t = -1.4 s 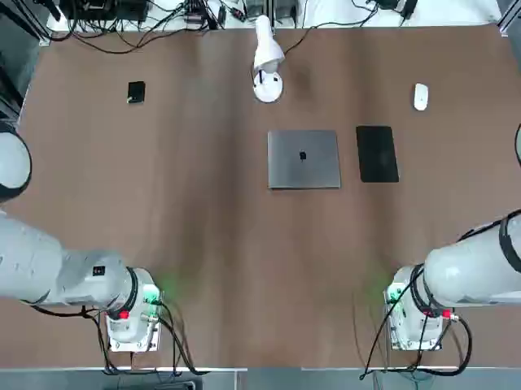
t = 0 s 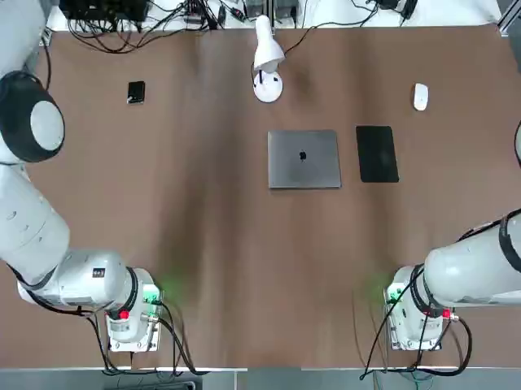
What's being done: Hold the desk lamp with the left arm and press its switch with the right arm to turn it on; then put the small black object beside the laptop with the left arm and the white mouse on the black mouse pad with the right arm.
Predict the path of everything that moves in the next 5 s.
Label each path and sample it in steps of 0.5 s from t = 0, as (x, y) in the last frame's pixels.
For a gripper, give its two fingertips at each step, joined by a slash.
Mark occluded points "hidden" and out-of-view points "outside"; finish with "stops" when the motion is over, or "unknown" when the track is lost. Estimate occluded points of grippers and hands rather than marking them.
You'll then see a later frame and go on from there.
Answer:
left gripper: outside outside (233, 73)/(231, 39) (243, 79)/(242, 47) (253, 80)/(254, 50) (260, 78)/(261, 52) (264, 80)/(265, 54) (265, 82)/(266, 57) (266, 82)/(267, 58) (266, 81)/(267, 62) (266, 80)/(267, 67)
right gripper: outside outside (351, 41)/(366, 54) (333, 48)/(343, 55) (322, 63)/(324, 65) (293, 73)/(294, 76) (282, 74)/(283, 76) (280, 73)/(282, 76) (277, 75)/(278, 77) (275, 77)/(277, 80) (273, 79)/(275, 82)

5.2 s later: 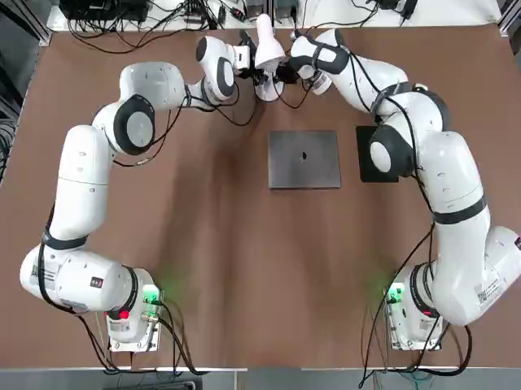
right gripper: (273, 79)/(274, 81) (272, 79)/(274, 81) (272, 79)/(274, 81) (272, 79)/(273, 81) (270, 78)/(272, 80) (268, 78)/(270, 80) (266, 81)/(267, 83) (265, 83)/(267, 85) (269, 79)/(271, 81) (276, 67)/(277, 70) (274, 73)/(276, 75)

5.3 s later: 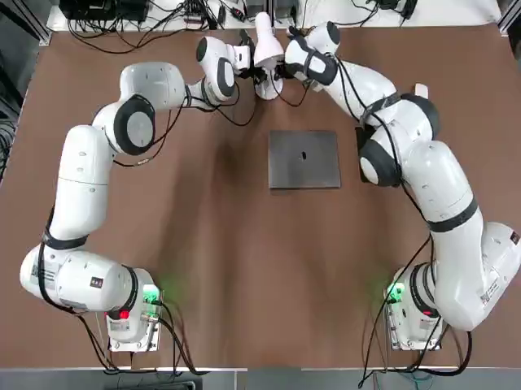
left gripper: (267, 78)/(268, 69) (267, 78)/(268, 69) (267, 78)/(268, 69) (267, 79)/(268, 67) (267, 80)/(267, 63) (257, 82)/(255, 53) (232, 81)/(224, 46) (204, 63)/(196, 28) (180, 55)/(174, 22) (154, 51)/(149, 26) (140, 65)/(118, 67)
right gripper: (274, 77)/(275, 80) (274, 78)/(275, 80) (274, 78)/(275, 80) (281, 73)/(283, 75) (299, 62)/(301, 63) (343, 57)/(348, 59) (381, 44)/(399, 45) (408, 40)/(432, 43) (416, 61)/(440, 64) (413, 79)/(436, 82) (412, 89)/(433, 90)

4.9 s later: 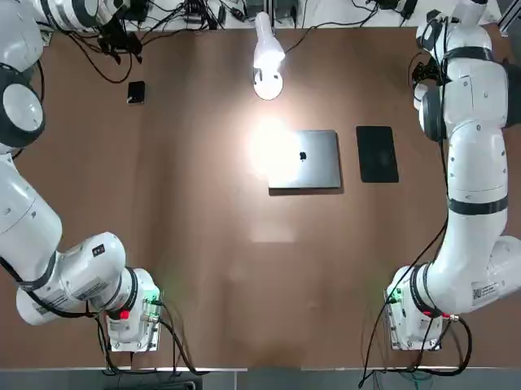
small black box: (136, 92) (136, 92) (136, 92) (136, 92) (136, 92) (137, 92) (137, 84) (148, 86) (176, 105) (204, 125) (220, 154)
white computer mouse: (421, 97) (421, 97) (421, 97) (421, 97) (411, 92) hidden hidden hidden hidden hidden hidden
left gripper: (141, 62)/(119, 63) (138, 80)/(116, 83) (141, 86)/(119, 89) (144, 91)/(122, 94) (145, 91)/(124, 94) (146, 90)/(127, 93) (146, 82)/(128, 85) (157, 84)/(139, 87) (186, 103)/(167, 107) (214, 122)/(195, 126) (230, 151)/(210, 154)
right gripper: (413, 88)/(434, 89) (410, 93)/(431, 94) (411, 94)/(430, 96) (412, 96)/(429, 97) (403, 90)/(419, 92) (370, 100)/(386, 102) (366, 122)/(382, 122) (368, 138)/(384, 138) (367, 144)/(385, 143) (366, 150)/(385, 148) (365, 146)/(387, 145)

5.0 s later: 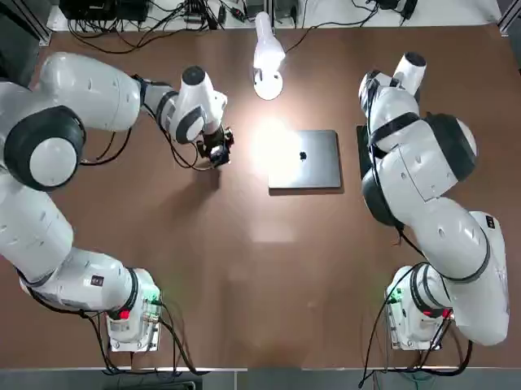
small black box: (220, 154) (234, 167) (237, 163) stops
left gripper: (230, 151)/(210, 154) (244, 165)/(225, 167) (247, 161)/(227, 163) (249, 161)/(226, 163) (231, 145)/(208, 147) (210, 120)/(186, 122) (175, 60)/(149, 61) outside outside outside outside
right gripper: (365, 146)/(387, 145) (374, 104)/(396, 105) (374, 69)/(396, 71) (367, 54)/(389, 55) (403, 28)/(423, 25) (432, 7)/(451, 0) outside outside outside outside outside

